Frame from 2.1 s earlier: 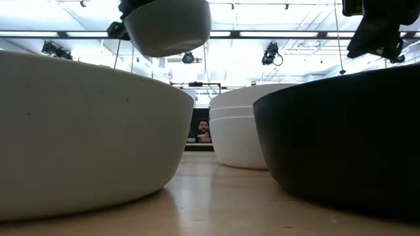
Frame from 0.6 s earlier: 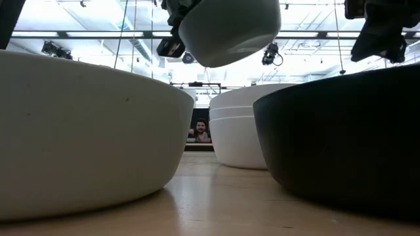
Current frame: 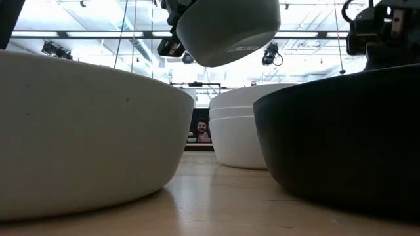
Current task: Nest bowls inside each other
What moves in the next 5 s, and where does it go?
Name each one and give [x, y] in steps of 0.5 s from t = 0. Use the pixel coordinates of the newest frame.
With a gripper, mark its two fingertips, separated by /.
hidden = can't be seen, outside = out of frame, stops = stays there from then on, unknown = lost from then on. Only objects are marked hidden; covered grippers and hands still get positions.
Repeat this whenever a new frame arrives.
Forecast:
gray bowl: [228, 27] [227, 27] [225, 27] [217, 33] [202, 52] [199, 68] [205, 83] [211, 98] [209, 109] [206, 112] [207, 112]
stack of three white bowls: [267, 127] [266, 127] [253, 128] [215, 129] stops
robot's left gripper: [205, 58]/[205, 58] [204, 58]/[204, 58] [203, 59]/[203, 59] [190, 63]/[190, 63] [171, 72]/[171, 72] [173, 94]/[173, 94] [180, 111]/[180, 111] [185, 111]/[188, 108] [181, 111]/[187, 106] [196, 89]/[205, 79] [200, 81]/[206, 75]
robot's right gripper: [353, 96]/[353, 96] [347, 112]/[347, 112] [318, 131]/[318, 131] [267, 116]/[267, 116] [272, 95]/[272, 95] [283, 66]/[283, 67] [284, 72]/[284, 72] stops

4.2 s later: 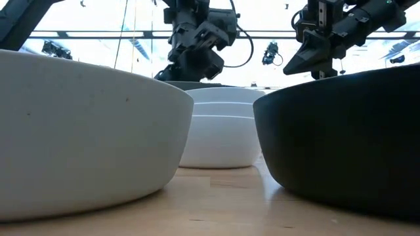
gray bowl: [205, 112] [207, 112] [208, 113] [209, 112] [213, 107] stops
robot's left gripper: [183, 105]/[191, 99] [197, 84]/[206, 76] [201, 78]/[205, 74] [203, 91]/[204, 90] [203, 97]/[204, 96] [185, 82]/[185, 82] [174, 65]/[174, 65] [168, 51]/[169, 51] [176, 44]/[176, 43] [182, 27]/[183, 27] [163, 36]/[163, 35]
robot's right gripper: [285, 73]/[285, 73] [285, 73]/[285, 73] [287, 71]/[287, 71] [289, 70]/[289, 71] [291, 71]/[291, 71] [305, 66]/[305, 66] [333, 26]/[333, 26] [375, 15]/[375, 16] [399, 42]/[399, 43] outside outside

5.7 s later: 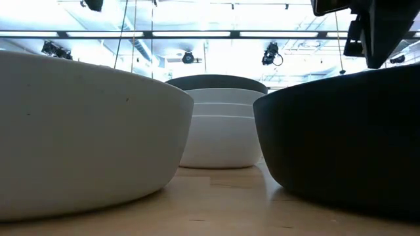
beige bowl: [79, 134] [79, 134] [82, 134] [83, 134] [74, 111] [77, 21] [110, 4] [149, 8] [188, 12] [204, 41] [208, 66]
robot's left gripper: [95, 10]/[96, 7] [28, 72]/[28, 67] [39, 113]/[42, 108] [26, 146]/[29, 142] [22, 137]/[23, 137] [38, 55]/[38, 55] outside outside [172, 42]/[172, 42] [184, 70]/[184, 70] [186, 91]/[186, 91]
robot's right gripper: [383, 56]/[378, 66] [385, 45]/[378, 58] [382, 46]/[376, 59] [381, 44]/[375, 57] [376, 46]/[370, 59] [366, 49]/[362, 60] [355, 52]/[351, 62] [353, 53]/[349, 63] [337, 58]/[335, 67] [336, 50]/[333, 60] [334, 48]/[332, 58]

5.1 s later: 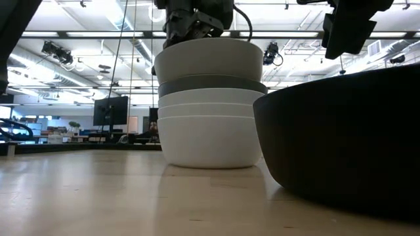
beige bowl: [209, 71] [207, 78] [209, 81] [210, 86] [211, 92] stops
black bowl: [358, 140] [358, 140] [358, 140] [358, 140] [358, 140] [358, 140] [358, 140] [358, 140] [357, 139] [361, 138] [373, 122]
robot's left gripper: [185, 93]/[185, 93] [182, 98]/[182, 98] [181, 99]/[182, 97] [179, 100]/[185, 94] [184, 56]/[192, 46] [172, 24]/[177, 11] outside outside outside outside outside
robot's right gripper: [334, 48]/[332, 58] [334, 48]/[331, 58] [334, 48]/[331, 58] [334, 48]/[331, 58] [344, 46]/[340, 57] outside/[415, 47] [418, 35]/[408, 50] [381, 72]/[376, 83] [398, 85]/[392, 96] [405, 118]/[398, 127] [404, 138]/[399, 143]

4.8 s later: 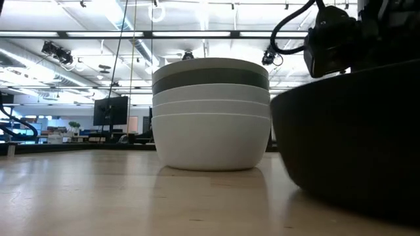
gray bowl: [211, 103] [211, 103] [211, 103] [211, 103] [211, 103] [211, 103] [211, 104] [225, 110] [217, 111] [213, 109] [213, 109]
stack of three white bowls: [211, 127] [211, 127] [211, 127] [211, 127] [211, 127] [211, 127] [211, 127] [224, 130] [217, 130] [211, 130] [211, 130]
beige bowl: [211, 93] [211, 93] [211, 93] [211, 93] [211, 93] [211, 93] [211, 94] [226, 100] [217, 101] [213, 100] [213, 100]
black bowl: [371, 136] [377, 101] [369, 77] [354, 10] [308, 0] [255, 9] [223, 38] [228, 83] [219, 83] [215, 90] [215, 89]
robot's left gripper: outside outside [172, 5]/outside [181, 40]/[185, 37] [179, 53]/[182, 51] [176, 60]/[179, 58] [171, 65]/[175, 64] stops
robot's right gripper: [411, 135]/[402, 143] [383, 142]/[383, 142] [372, 131]/[371, 132] [343, 51]/[343, 51] [305, 23]/[305, 23] [260, 36]/[261, 37] [233, 72]/[233, 72] [238, 92]/[238, 92] [230, 92]/[230, 92] [229, 87]/[230, 89] [230, 53]/[231, 56]

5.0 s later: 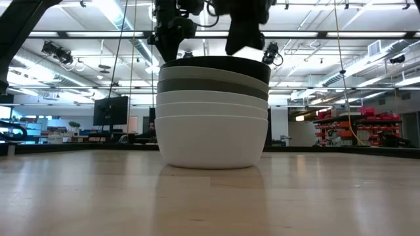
robot's left gripper: [170, 67]/[173, 65] [170, 67]/[173, 65] [170, 67]/[173, 65] [170, 66]/[173, 65] [170, 66]/[173, 65] [175, 61]/[177, 59] [192, 20]/[194, 16] outside outside outside outside
robot's right gripper: [230, 53]/[231, 56] [232, 62]/[232, 63] [234, 77]/[234, 77] [235, 85]/[235, 85] [236, 88]/[236, 88] [234, 41]/[235, 41] outside outside outside outside outside

